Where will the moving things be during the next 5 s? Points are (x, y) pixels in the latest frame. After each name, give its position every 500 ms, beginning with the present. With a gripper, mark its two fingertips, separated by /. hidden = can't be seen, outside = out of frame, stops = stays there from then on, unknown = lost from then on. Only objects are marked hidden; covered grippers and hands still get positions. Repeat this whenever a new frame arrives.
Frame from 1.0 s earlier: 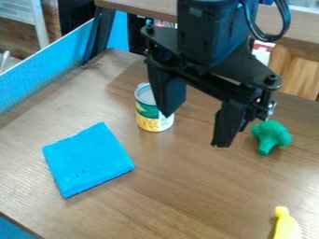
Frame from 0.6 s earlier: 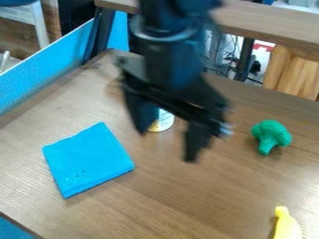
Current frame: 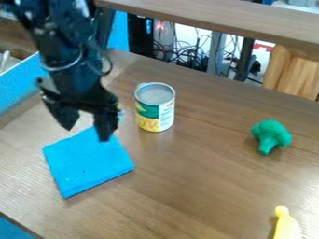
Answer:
blue folded cloth: (87, 159) (87, 159) (87, 159) (105, 169) (123, 180) (149, 202) (172, 223) (143, 203) (94, 170) (80, 162) (89, 168)
black robot gripper: (68, 130)/(103, 141) (66, 140)/(98, 149) (64, 151)/(94, 160) (88, 167)/(118, 180) (112, 183)/(142, 200) (137, 204)/(169, 226) (161, 225)/(193, 237) (130, 204)/(162, 220) (81, 171)/(113, 184) (73, 164)/(104, 175) (89, 172)/(121, 187)

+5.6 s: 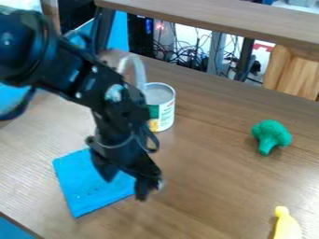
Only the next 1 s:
black robot gripper: (108, 182)/(141, 201) (108, 181)/(141, 205) (108, 180)/(142, 207)

